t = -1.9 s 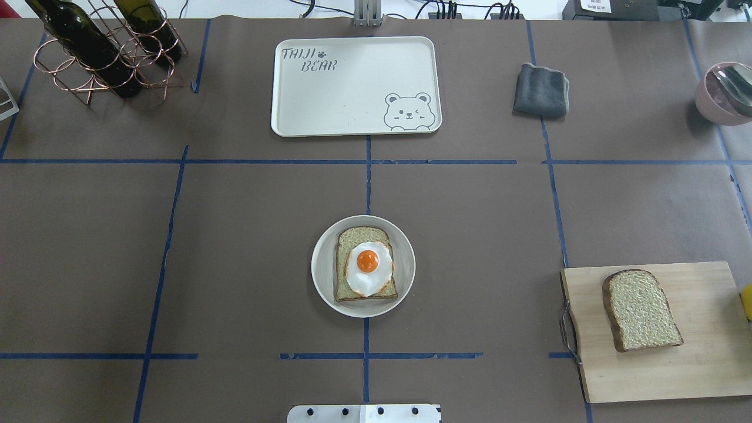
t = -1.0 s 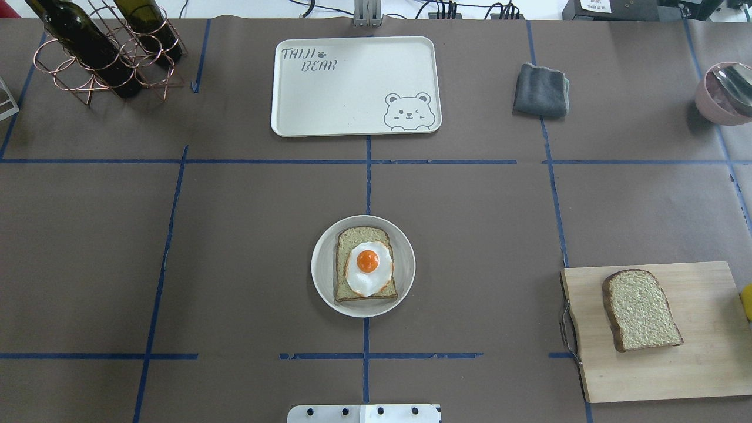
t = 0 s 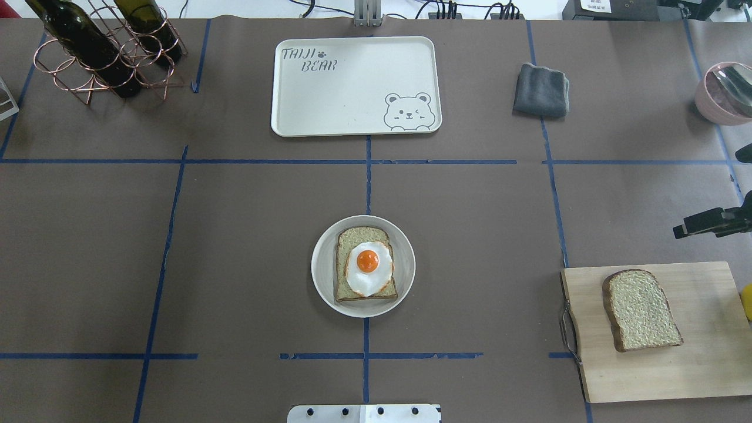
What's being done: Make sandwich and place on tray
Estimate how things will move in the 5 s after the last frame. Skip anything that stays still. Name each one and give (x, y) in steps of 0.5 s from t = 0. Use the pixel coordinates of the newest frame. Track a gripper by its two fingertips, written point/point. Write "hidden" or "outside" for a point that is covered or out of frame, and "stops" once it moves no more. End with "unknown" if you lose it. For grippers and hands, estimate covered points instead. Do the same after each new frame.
plain bread slice: (642, 310) (642, 310) (642, 310) (642, 310) (642, 310) (642, 309) (634, 310) (596, 294) (518, 263) (449, 262) (380, 261)
robot's right gripper: (675, 234)/(712, 233) (658, 273)/(694, 274) (650, 296)/(682, 298) (653, 303)/(674, 304) (654, 308)/(673, 309) (661, 310)/(664, 310) (657, 310)/(660, 310) (630, 299)/(632, 299) (533, 260)/(534, 261) (422, 262)/(424, 263) (389, 262)/(390, 262)

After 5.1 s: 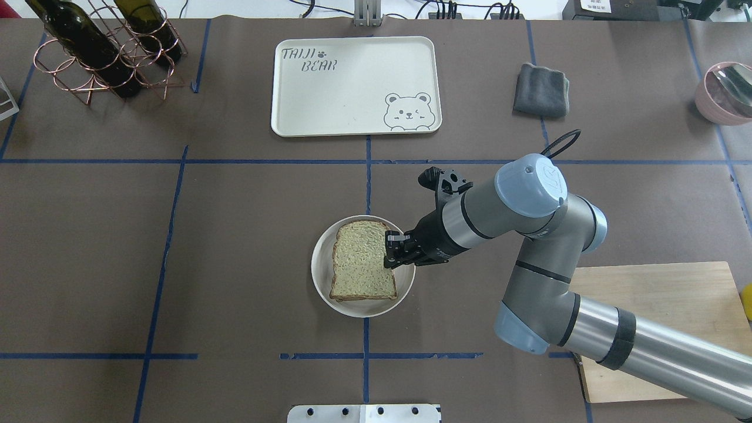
plain bread slice: (362, 261) (362, 260) (363, 259) (363, 258) (363, 258) (363, 258) (363, 258) (365, 258) (371, 255) (375, 224) (377, 169)
round white plate: (363, 266) (363, 266) (363, 266) (363, 266) (363, 266) (363, 266) (363, 266) (365, 265) (369, 263) (372, 233) (374, 179)
plain bread slice: (364, 264) (364, 264) (364, 264) (364, 264) (364, 264) (364, 264) (364, 264) (366, 263) (371, 261) (375, 231) (378, 178)
robot's left gripper: outside outside outside outside/(12, 195) (142, 216)/(178, 203) (252, 254)/(289, 241) (289, 270)/(321, 261) (308, 282)/(325, 278) (320, 280)/(322, 280) (329, 245)/(331, 244) (339, 180)/(340, 179)
robot's right gripper: (389, 261)/(391, 261) (391, 260)/(393, 260) (381, 253)/(401, 258) (427, 195)/(464, 211) (521, 166)/(556, 184) (580, 168)/(614, 181) (592, 171)/(626, 184) (592, 172)/(626, 185) (592, 173)/(626, 186) (597, 172)/(631, 186) (605, 179)/(639, 192)

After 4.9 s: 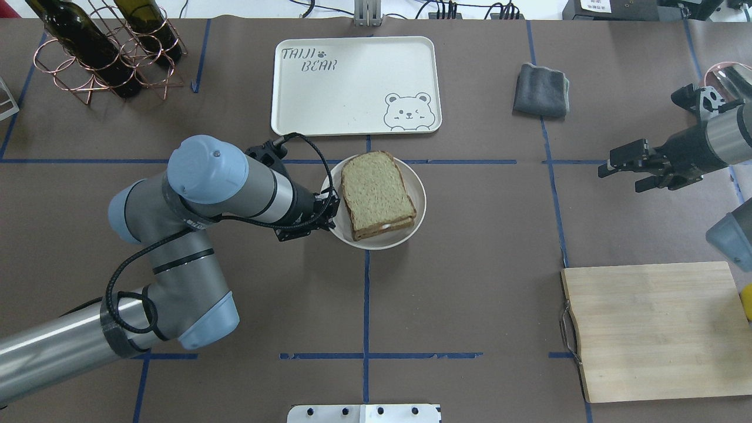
plain bread slice: (377, 193) (372, 117) (357, 82) stops
round white plate: (374, 202) (370, 128) (355, 93) stops
plain bread slice: (378, 201) (375, 127) (358, 91) stops
robot's left gripper: (336, 201)/(338, 200) (337, 142)/(338, 141) (328, 123)/(329, 121) (325, 119)/(328, 115) (281, 133)/(311, 108) (193, 167)/(234, 157) (58, 162)/(102, 173) outside outside outside outside
robot's right gripper: (603, 176)/(637, 189) (609, 182)/(643, 196) (608, 183)/(642, 196) (607, 181)/(641, 195) (616, 173)/(651, 187) (667, 176)/(704, 181) (751, 178)/outside outside outside outside outside

